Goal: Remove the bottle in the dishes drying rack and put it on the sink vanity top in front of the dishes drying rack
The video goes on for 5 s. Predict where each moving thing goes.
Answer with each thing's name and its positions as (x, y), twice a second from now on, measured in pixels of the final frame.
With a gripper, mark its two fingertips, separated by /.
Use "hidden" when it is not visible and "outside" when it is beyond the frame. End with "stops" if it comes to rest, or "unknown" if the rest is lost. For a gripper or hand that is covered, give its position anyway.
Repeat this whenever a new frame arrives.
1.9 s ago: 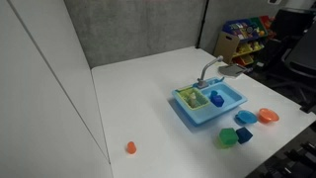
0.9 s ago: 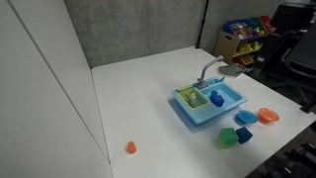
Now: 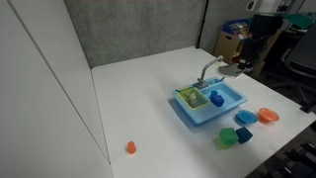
gripper: (251, 64)/(242, 69) (239, 65)/(229, 70) (227, 65)/(217, 70) (217, 68)/(207, 73) (211, 76)/(201, 81) (212, 81)/(202, 87) (209, 83)/(197, 87) (204, 81)/(191, 84) (204, 80)/(191, 83) (202, 83)/(190, 86) (201, 88)/(189, 91)

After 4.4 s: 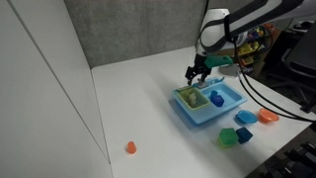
small beige bottle: (193, 99) (193, 99) (193, 99) (192, 99) (191, 99) (193, 97) (199, 98) (206, 99) (213, 100) stops
gripper: (202, 82)/(190, 85) (201, 87)/(189, 90) (199, 90)/(187, 93) (195, 94)/(188, 96) (193, 94)/(190, 95) (196, 92)/(193, 93) (205, 90)/(202, 91) (216, 89)/(213, 90) (221, 95)/(218, 96) stops

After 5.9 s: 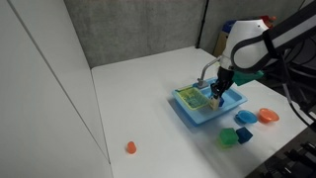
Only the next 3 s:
gripper: (219, 97)/(216, 98) (222, 95)/(213, 99) (226, 92)/(213, 97) (232, 86)/(219, 91) (246, 78)/(232, 82) (269, 76)/(253, 78) (293, 74)/(272, 75)

